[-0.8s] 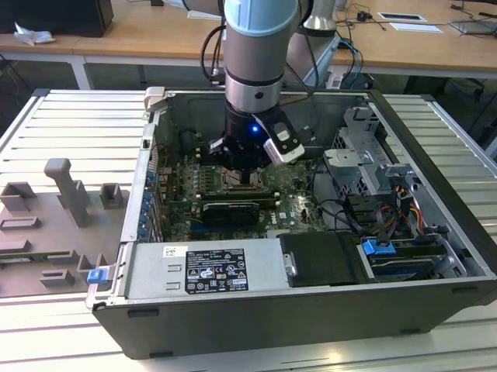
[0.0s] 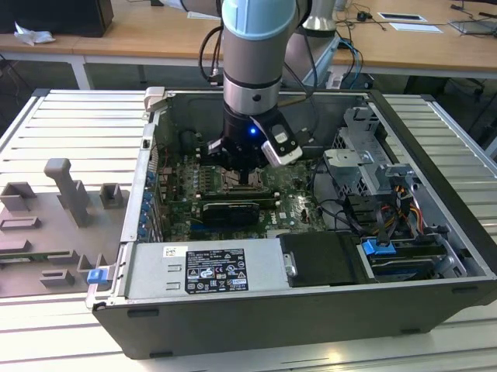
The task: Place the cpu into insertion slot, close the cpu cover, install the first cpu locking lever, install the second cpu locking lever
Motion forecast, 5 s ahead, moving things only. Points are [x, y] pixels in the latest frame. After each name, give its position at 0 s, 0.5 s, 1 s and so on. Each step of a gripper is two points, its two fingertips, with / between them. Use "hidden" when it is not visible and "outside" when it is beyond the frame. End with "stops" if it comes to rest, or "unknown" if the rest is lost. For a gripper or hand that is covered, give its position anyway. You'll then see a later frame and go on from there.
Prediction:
metal cpu locking lever: [250, 181] [249, 181] [247, 182] [246, 182] [244, 183] [243, 185] [242, 187] [240, 188] [239, 190] hidden hidden
gripper: [244, 183]/[244, 183] [244, 184]/[243, 184] [244, 183]/[243, 183] [237, 185]/[237, 185] [235, 187]/[235, 187] [232, 186]/[231, 186] [230, 190]/[230, 190] [229, 191]/[229, 191] [226, 191]/[226, 191] stops

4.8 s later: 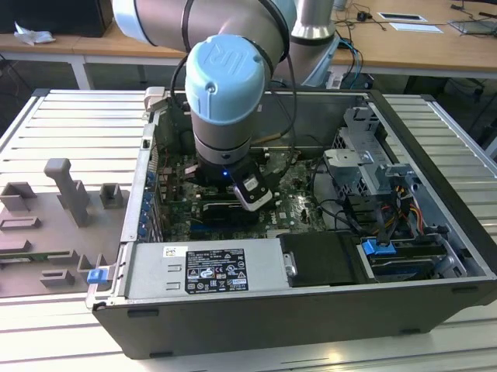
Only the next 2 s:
gripper: [223, 191]/[223, 191] [222, 191]/[222, 191] [220, 190]/[220, 190] [220, 183]/[219, 183] [220, 178]/[219, 178]

